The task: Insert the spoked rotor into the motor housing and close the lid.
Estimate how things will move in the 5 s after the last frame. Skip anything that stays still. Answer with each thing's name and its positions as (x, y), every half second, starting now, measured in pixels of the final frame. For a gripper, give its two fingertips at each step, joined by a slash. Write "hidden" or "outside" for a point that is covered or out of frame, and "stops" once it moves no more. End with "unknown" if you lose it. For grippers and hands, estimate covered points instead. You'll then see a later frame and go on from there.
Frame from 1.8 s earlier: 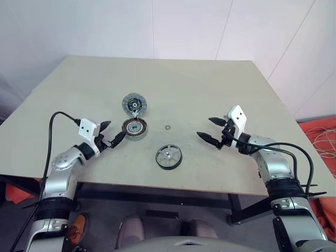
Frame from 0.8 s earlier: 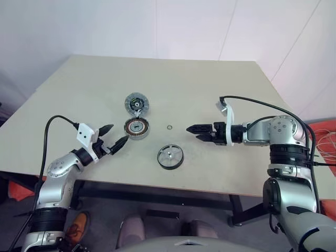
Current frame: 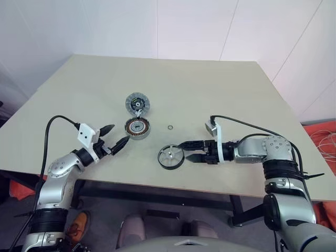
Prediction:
spoked rotor: (171, 157) (172, 153) (190, 134) (202, 126) (203, 129) (203, 130) (204, 131) (204, 131) (206, 131) stops
left gripper: (115, 125)/(130, 136) (116, 124)/(131, 135) (117, 124)/(132, 135) (117, 123)/(132, 134) (117, 122)/(132, 134) (117, 121)/(132, 132) (118, 119)/(132, 131) (128, 125)/(131, 145) (134, 124)/(131, 146) (135, 126)/(132, 139) (138, 131)/(136, 139)
right gripper: (185, 157)/(177, 146) (181, 153)/(177, 147) (198, 134)/(196, 131) (210, 127)/(208, 123) (215, 121)/(210, 121) (225, 108)/(214, 111) (235, 94)/(218, 102) (205, 108)/(194, 123) (200, 114)/(190, 132) (202, 114)/(192, 133) (203, 114)/(193, 132)

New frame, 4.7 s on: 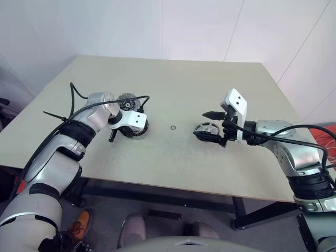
spoked rotor: (207, 131) (207, 131) (208, 131) (208, 131) (208, 131) (208, 131) (202, 130) stops
motor housing with copper coils: (136, 128) (144, 133) (153, 139) (160, 144) (158, 146) (157, 146) (153, 146) (151, 146) stops
round grey lid with circuit board: (128, 104) (137, 108) (149, 113) (158, 118) (158, 119) (158, 120) (153, 120) (151, 120) stops
small metal washer: (173, 128) (173, 128) (173, 128) (173, 128) (173, 128) (173, 128) (168, 127) (167, 127) (167, 127) hidden hidden
left gripper: (135, 129)/(133, 137) (141, 134)/(139, 141) (149, 140)/(146, 147) (155, 146)/(152, 153) (153, 140)/(144, 159) (151, 139)/(144, 163) (127, 116)/(135, 132) (105, 109)/(120, 120) (99, 115)/(115, 124) stops
right gripper: (202, 114)/(193, 132) (203, 115)/(193, 132) (204, 116)/(194, 133) (205, 115)/(195, 133) (206, 114)/(196, 132) (206, 113)/(196, 131) (204, 109)/(192, 122) (190, 113)/(179, 125) (175, 116)/(165, 128) (174, 113)/(167, 123) (180, 108)/(176, 113)

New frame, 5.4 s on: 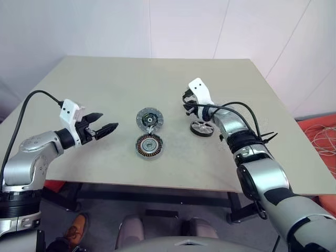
small metal washer: hidden (168, 123) (155, 135) (148, 142) (148, 144) hidden (152, 145) stops
left gripper: (103, 114)/(119, 123) (105, 120)/(119, 131) (106, 132)/(117, 148) (105, 140)/(116, 157) (105, 140)/(116, 158) (105, 138)/(116, 155) (106, 136)/(117, 154) (106, 135)/(117, 152) (108, 134)/(118, 151) stops
right gripper: (184, 104)/(183, 106) (172, 116)/(170, 119) (155, 130)/(154, 134) (149, 138)/(147, 141) (148, 140)/(146, 144) (146, 136)/(145, 146) (145, 126)/(141, 142) (144, 129)/(142, 135) (149, 135)/(148, 138) (156, 140)/(155, 143) (154, 141)/(153, 144)

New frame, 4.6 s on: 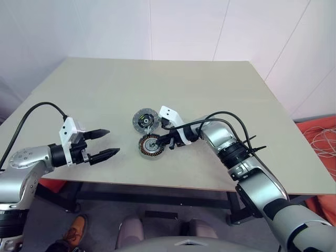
left gripper: (110, 131)/(120, 149) (110, 133)/(120, 151) (108, 134)/(118, 151) (107, 132)/(118, 150) (107, 131)/(118, 149) (107, 132)/(118, 149) (107, 131)/(118, 149) (107, 131)/(118, 149) (108, 130)/(118, 148) (108, 130)/(118, 148) (104, 126)/(115, 142)
right gripper: (156, 140)/(155, 143) (153, 141)/(152, 144) (150, 142)/(149, 145) (148, 137)/(148, 140) (150, 137)/(150, 139) (149, 140)/(148, 142) (148, 138)/(147, 140) (150, 141)/(149, 143) (150, 140)/(150, 142) (150, 142)/(150, 144) (172, 109)/(171, 108)

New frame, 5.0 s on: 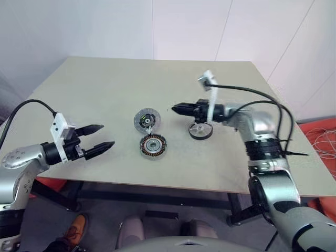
spoked rotor: (200, 130) (200, 130) (200, 130) (199, 127) (187, 127) (168, 130) (151, 133) (151, 137) (152, 139) (153, 141) (154, 142)
left gripper: (104, 126)/(115, 142) (100, 123)/(112, 138) (103, 125)/(115, 140) (103, 125)/(116, 140) (103, 128)/(115, 142) (100, 131)/(113, 145) (98, 133)/(112, 148) stops
right gripper: (172, 109)/(171, 108) (217, 113)/(216, 111) (212, 137)/(204, 125) (207, 130)/(203, 125) (195, 129)/(193, 125) (177, 132)/(174, 128) (160, 134)/(157, 130) (159, 137)/(156, 133) (159, 140)/(156, 136) (160, 141)/(158, 138) (164, 145)/(154, 129)

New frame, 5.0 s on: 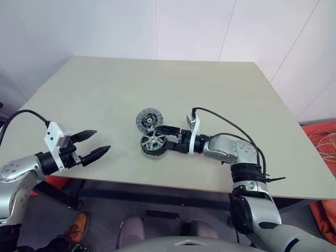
motor housing with copper coils: (155, 146) (155, 146) (156, 146) (154, 146) (154, 146) (153, 146) (152, 147) (151, 147) (150, 147) (155, 144) (161, 139)
round grey lid with circuit board: (150, 120) (150, 120) (151, 120) (149, 120) (148, 120) (147, 121) (145, 121) (144, 121) (143, 121) (151, 123) (162, 125)
left gripper: (97, 131)/(111, 146) (102, 130)/(115, 145) (106, 130)/(119, 144) (109, 133)/(122, 148) (109, 136)/(122, 150) (109, 137)/(122, 151) (115, 141)/(128, 156) (119, 144)/(132, 160) (116, 142)/(128, 157) (115, 140)/(128, 155) (115, 137)/(128, 152)
right gripper: (164, 145)/(154, 129) (173, 138)/(166, 124) (174, 140)/(173, 138) (147, 135)/(145, 137) (151, 136)/(150, 138) (156, 138)/(155, 140) (171, 143)/(159, 138) (182, 149)/(161, 138) (174, 151)/(157, 142) (167, 147)/(158, 139) (167, 145)/(157, 134)

